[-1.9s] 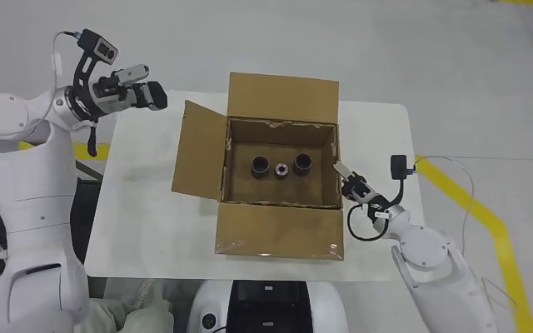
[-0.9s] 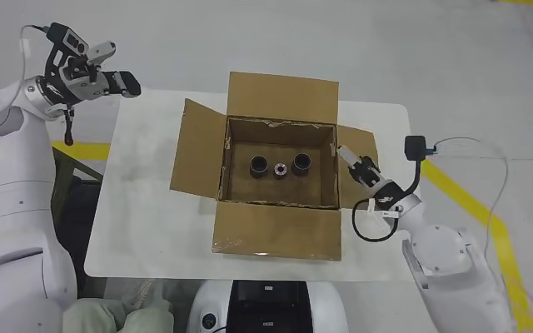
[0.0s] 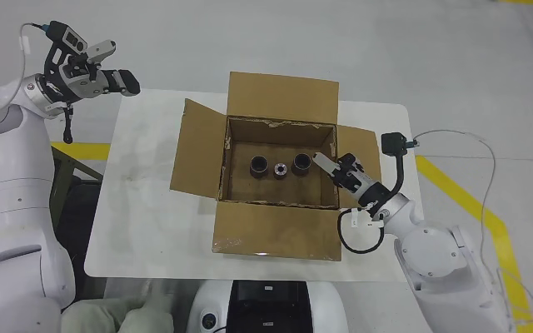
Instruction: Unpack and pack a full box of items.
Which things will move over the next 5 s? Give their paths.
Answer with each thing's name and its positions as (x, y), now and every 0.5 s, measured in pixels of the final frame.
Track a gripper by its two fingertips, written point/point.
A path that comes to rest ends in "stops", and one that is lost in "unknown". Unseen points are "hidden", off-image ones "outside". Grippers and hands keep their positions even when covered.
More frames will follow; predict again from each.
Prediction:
robot's right gripper: (314, 156)/(340, 160) (314, 156)/(340, 160) (276, 171)/(315, 156) (273, 178)/(315, 158) (273, 178)/(315, 158) (275, 173)/(315, 149) (280, 166)/(314, 148) (288, 160)/(311, 151) (284, 164)/(314, 153) (285, 165)/(315, 155) (290, 163)/(307, 157)

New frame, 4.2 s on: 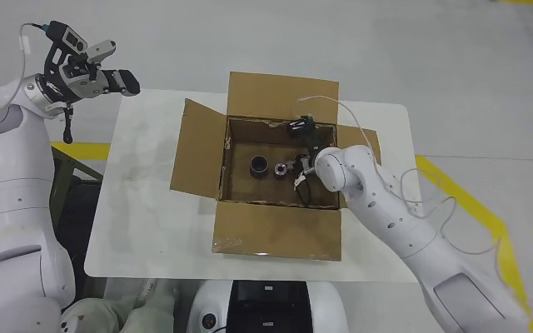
dark metal cylinder: (301, 164) (301, 163) (302, 161) (304, 161) (312, 163) (321, 166) (330, 167) (341, 165) (378, 162) (408, 162) (407, 170)
robot's right gripper: (284, 165)/(316, 154) (287, 164)/(311, 157) (290, 162)/(308, 156) (291, 160)/(310, 153) (299, 163)/(320, 155) (309, 167)/(331, 160) (309, 167)/(331, 160) (316, 167)/(338, 159) (370, 154)/(393, 152) (408, 152)/(428, 157) (408, 160)/(427, 167)

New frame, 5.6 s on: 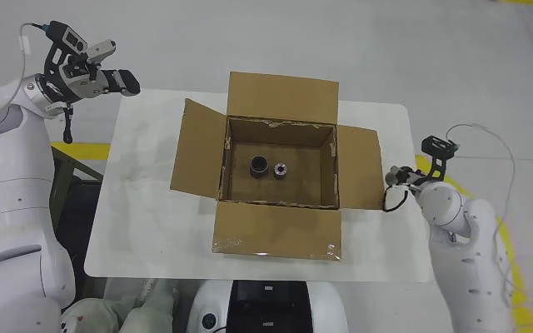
robot's right gripper: (392, 167)/(410, 175) (389, 171)/(406, 179) (386, 171)/(406, 182) (395, 164)/(424, 179) (409, 147)/(446, 166) (367, 136)/(413, 144) (306, 158)/(349, 145) (279, 173)/(318, 151) (268, 180)/(301, 155) (264, 185)/(295, 158) (265, 184)/(295, 159)

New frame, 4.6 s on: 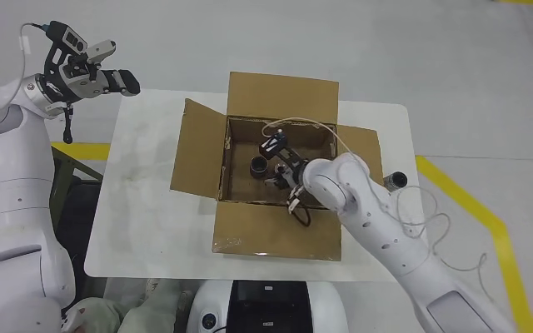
small silver metal fitting: (280, 171) (280, 171) (280, 171) (280, 170) (284, 167) (295, 167) (321, 167) (355, 170) (391, 179) (402, 194) (397, 197)
robot's right gripper: (264, 185)/(295, 158) (265, 184)/(295, 160) (265, 182)/(292, 160) (274, 174)/(282, 168) (277, 171)/(285, 164) (283, 172)/(293, 163) (313, 168)/(324, 162) (347, 168)/(360, 164) (388, 177)/(401, 177) (400, 191)/(412, 194) (393, 193)/(404, 196)

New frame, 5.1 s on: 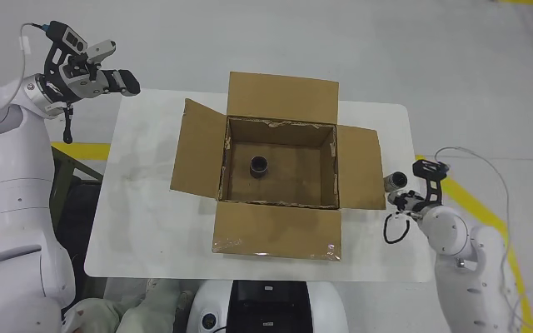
robot's right gripper: (392, 194)/(402, 196) (391, 199)/(401, 202) (389, 200)/(400, 203) (379, 197)/(409, 207) (393, 188)/(429, 201) (400, 170)/(443, 184) (361, 158)/(407, 158) (300, 154)/(346, 140) (263, 168)/(308, 145) (251, 170)/(292, 148) (245, 170)/(285, 149)

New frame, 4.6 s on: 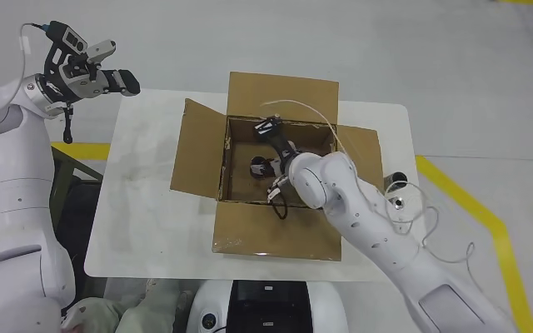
dark metal cylinder: (259, 166) (259, 166) (259, 166) (262, 163) (266, 160) (273, 156) (297, 155) (335, 162) (352, 168) (364, 174) (374, 179)
robot's right gripper: (250, 170)/(291, 148) (244, 171)/(283, 150) (239, 176)/(275, 154) (248, 166)/(265, 157) (249, 161)/(265, 152) (259, 156)/(276, 148) (282, 156)/(301, 148) (321, 159)/(341, 154) (355, 169)/(376, 167) (360, 171)/(381, 169) (360, 171)/(381, 169)

